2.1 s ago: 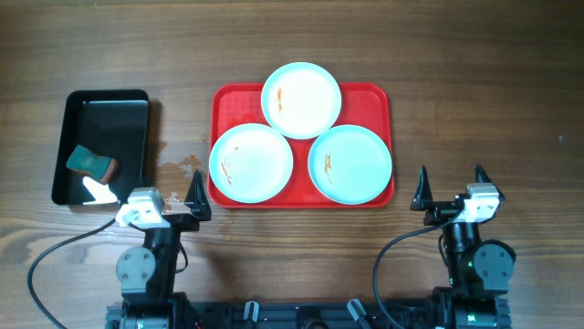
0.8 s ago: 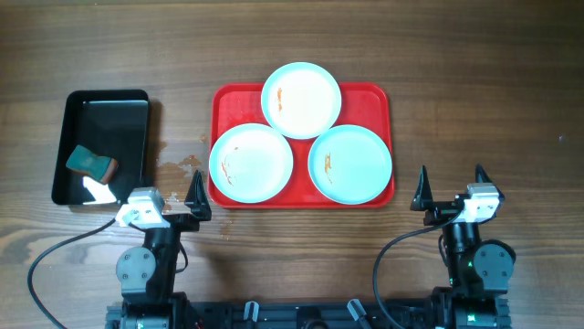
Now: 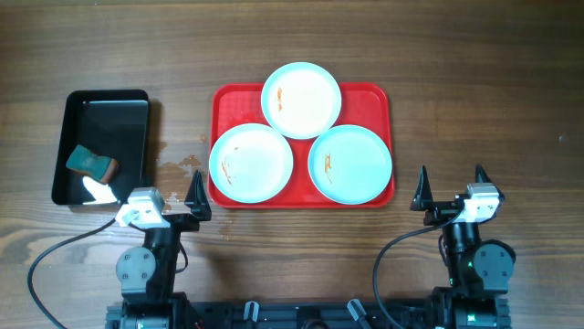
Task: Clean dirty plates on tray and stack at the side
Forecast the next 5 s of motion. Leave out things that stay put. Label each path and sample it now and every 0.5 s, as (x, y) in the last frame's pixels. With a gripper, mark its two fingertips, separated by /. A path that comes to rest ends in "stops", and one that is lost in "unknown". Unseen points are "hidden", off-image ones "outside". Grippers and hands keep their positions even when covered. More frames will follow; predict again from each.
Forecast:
green and orange sponge: (92, 164) (92, 164) (92, 164) hidden hidden hidden hidden (92, 164) (93, 163) (93, 162) (86, 145)
robot's left gripper: (149, 177)/(195, 173) (149, 177)/(195, 173) (169, 174)/(209, 176) (205, 178)/(231, 194) (130, 172)/(177, 146) (99, 169)/(134, 129) (73, 170)/(92, 129) (87, 174)/(104, 139) (91, 174)/(104, 146) (98, 163)/(99, 161) (84, 141)/(84, 141)

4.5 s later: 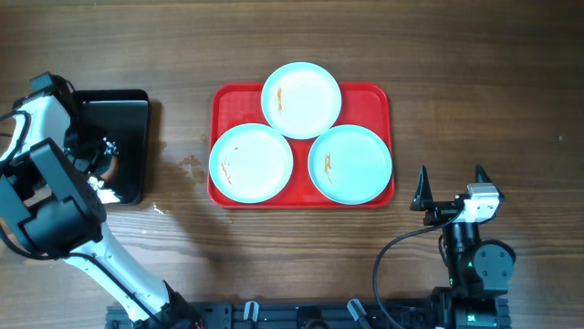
green and orange sponge: (93, 163) (87, 146) (87, 135) (103, 138) (108, 122) (107, 112) (108, 102) (104, 99) (85, 96) (94, 105) (68, 102)
robot's left gripper: (97, 163)/(99, 160) (85, 144)/(85, 143) (86, 131)/(86, 131) (109, 127)/(109, 127) (105, 110)/(105, 110) (113, 116)/(113, 116) (100, 98)/(101, 98) (100, 92)/(100, 92) (95, 105)/(95, 105) (76, 77)/(76, 77) (101, 122)/(102, 122)

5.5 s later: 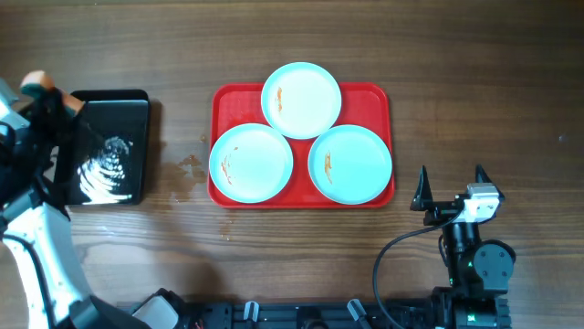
green and orange sponge: (52, 95) (75, 122) (95, 132) (116, 126) (140, 118) (164, 109) (201, 126) (241, 148) (273, 166) stops
robot's left gripper: (53, 92)/(54, 92) (103, 154)/(103, 153) (68, 105)/(69, 105) (90, 108)/(90, 108) (120, 131)/(120, 131) (140, 93)/(140, 93) (271, 155)/(271, 155) (267, 163)/(274, 163) (240, 159)/(281, 158) (234, 168)/(277, 168) (212, 178)/(255, 166)
robot's right gripper: (424, 167)/(476, 166) (424, 167)/(476, 166) (424, 167)/(476, 166) (424, 167)/(476, 166) (424, 167)/(476, 166) (424, 167)/(476, 166) (424, 167)/(476, 166) (424, 167)/(476, 166) (424, 167)/(476, 166) (419, 167)/(463, 166) (449, 158)/(416, 177)

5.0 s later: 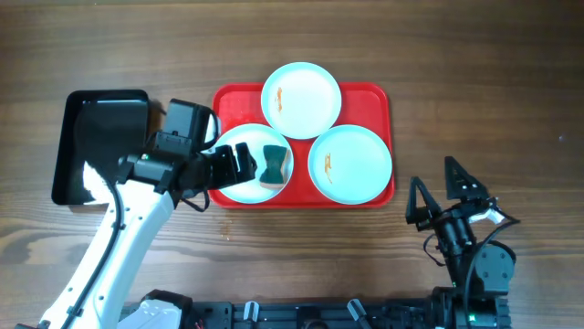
robot's left gripper: (212, 178)/(255, 166) (211, 179)/(254, 166) (212, 176)/(254, 163) (204, 181)/(246, 164) (180, 187)/(221, 163) (179, 192)/(219, 167) (179, 191)/(219, 167) (179, 191)/(219, 167) (180, 186)/(220, 162) (180, 186)/(220, 162) (189, 180)/(227, 155)
robot's right gripper: (449, 158)/(416, 177) (417, 169)/(409, 174) (389, 140)/(421, 146) (321, 144)/(365, 142) (318, 151)/(325, 152) (282, 161)/(305, 161) (287, 161)/(301, 161) (286, 162)/(300, 162) (289, 168)/(301, 168) stops

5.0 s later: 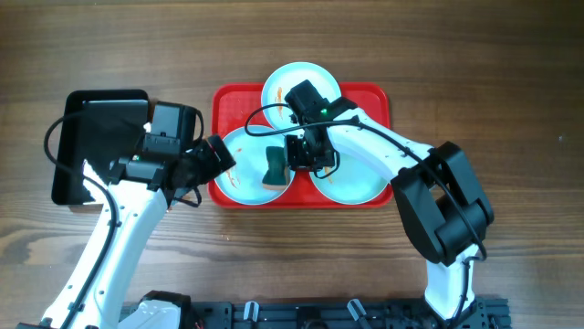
green and orange sponge: (276, 168) (276, 168) (276, 168) (276, 168) (276, 168) (273, 169) (268, 170) stops
robot's left gripper: (189, 180)/(227, 155) (234, 167)/(261, 157) (254, 170)/(279, 159) (260, 171)/(287, 163) (257, 170)/(284, 163) (261, 169)/(275, 166) (245, 168)/(253, 166) (237, 170)/(259, 164) (251, 168)/(279, 163) (256, 170)/(274, 167) (259, 169)/(260, 169)

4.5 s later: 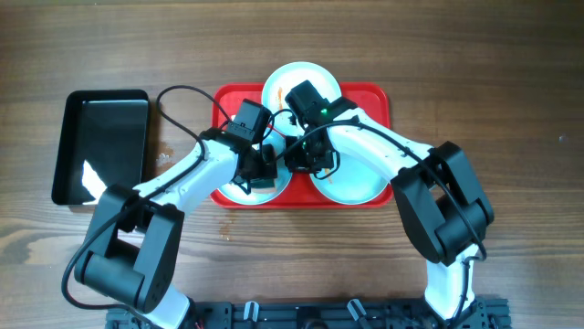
green and orange sponge: (264, 171) (264, 171) (265, 170) (261, 171) (239, 175) (223, 169) (238, 166) (249, 165) (232, 171) (245, 183) (255, 160)
robot's left gripper: (256, 170)/(274, 167) (259, 169)/(260, 169) (268, 167)/(269, 167) (263, 167)/(263, 167) (245, 173)/(246, 173) (220, 159)/(220, 159) (252, 149)/(252, 149) (250, 158)/(250, 158) (233, 167)/(233, 167) (248, 177)/(248, 177) (256, 153)/(256, 153)

